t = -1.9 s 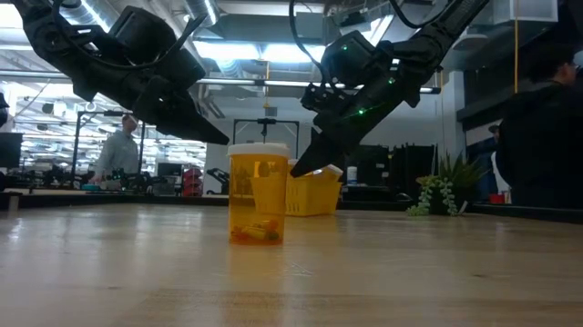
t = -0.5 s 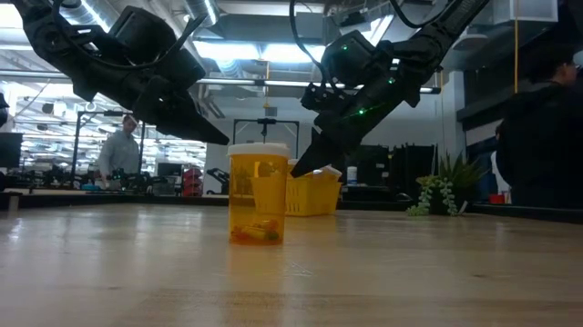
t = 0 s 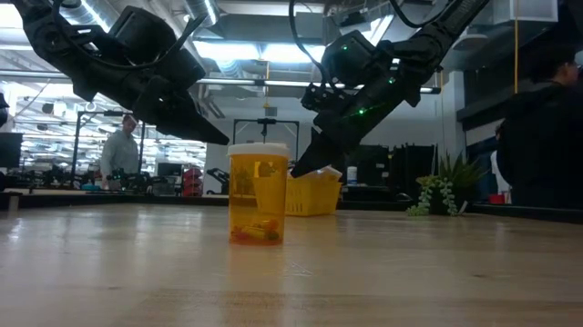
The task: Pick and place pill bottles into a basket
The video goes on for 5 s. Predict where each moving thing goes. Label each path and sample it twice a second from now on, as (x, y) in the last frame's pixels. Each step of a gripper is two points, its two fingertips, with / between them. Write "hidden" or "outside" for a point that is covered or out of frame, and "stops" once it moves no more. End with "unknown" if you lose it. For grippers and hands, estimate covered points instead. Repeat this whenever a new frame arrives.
robot's left gripper: (228, 142)/(227, 142) (228, 142)/(227, 142) (227, 143)/(227, 142) (227, 142)/(227, 142) (227, 142)/(227, 142) (229, 142)/(223, 139) (232, 142)/(222, 137) (236, 129)/(226, 119) (221, 126)/(204, 113) (182, 139)/(137, 118) (182, 131)/(132, 109)
robot's right gripper: (295, 180)/(300, 179) (299, 165)/(304, 164) (301, 111)/(305, 116) (326, 120)/(326, 122) (361, 114)/(361, 115) (374, 122)/(374, 124) (374, 122)/(374, 124) (374, 122)/(374, 124) (375, 123)/(374, 125) (377, 128)/(376, 129) (380, 123)/(379, 125)

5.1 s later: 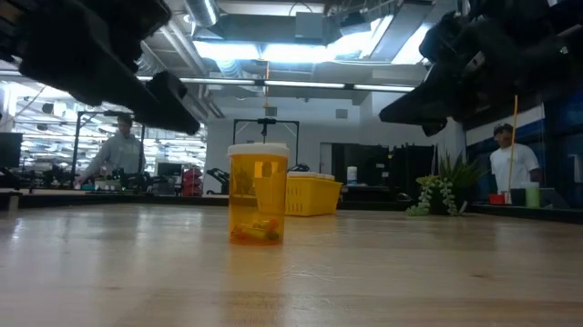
amber pill bottle with white cap: (258, 194) (258, 194) (258, 194) (258, 194) (259, 194) (260, 193) (260, 193) (260, 193) (260, 193) (252, 166) (242, 132)
robot's left gripper: (194, 127)/(150, 103) (230, 149)/(198, 130) (260, 165)/(241, 151) (262, 165)/(246, 151) (263, 183)/(249, 175) (278, 174)/(268, 163) (275, 178)/(263, 167) (272, 179)/(261, 171) (272, 179)/(261, 171) (273, 178)/(262, 171) (263, 141)/(244, 129)

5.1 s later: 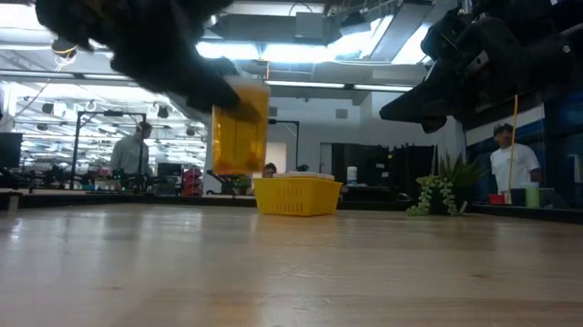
amber pill bottle with white cap: (240, 125) (254, 126) (266, 126) (271, 130) (272, 140) (275, 148) (275, 161) (275, 173) (277, 185) (277, 186) (278, 191)
robot's left gripper: (257, 125)/(238, 111) (254, 101)/(241, 90) (271, 118)/(267, 113) (273, 122)/(275, 118) (274, 136)/(277, 131) (277, 142)/(281, 139) (275, 152)/(279, 149) (278, 163)/(281, 161) (280, 177)/(283, 177) stops

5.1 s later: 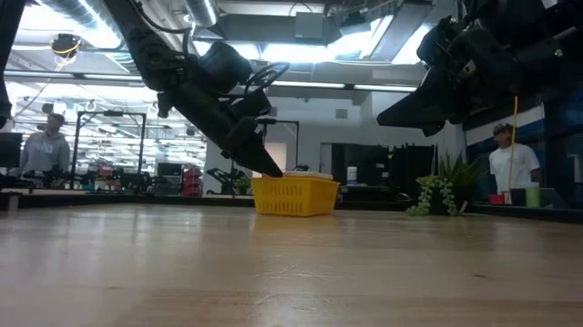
robot's left gripper: (278, 176)/(281, 176) (274, 157)/(277, 155) (260, 109)/(258, 105) (245, 105)/(243, 103) (216, 115)/(216, 115) (179, 95)/(179, 95) (167, 87)/(167, 87) (167, 97)/(167, 97) stops
robot's right gripper: (380, 125)/(379, 127) (381, 127)/(380, 129) (375, 117)/(374, 119) (362, 91)/(362, 91) (390, 90)/(390, 90) (413, 42)/(413, 42) (441, 50)/(440, 51) (465, 44)/(465, 45) (476, 61)/(476, 61) (479, 69)/(479, 69) (484, 73)/(484, 73)

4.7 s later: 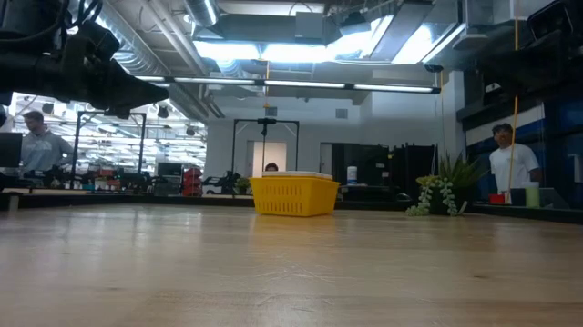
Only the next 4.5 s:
robot's right gripper: (484, 68)/(484, 68) (485, 78)/(484, 79) (486, 78)/(483, 80) (486, 78)/(483, 80) (489, 71)/(486, 72) (493, 72)/(490, 73) (493, 43)/(490, 47) stops

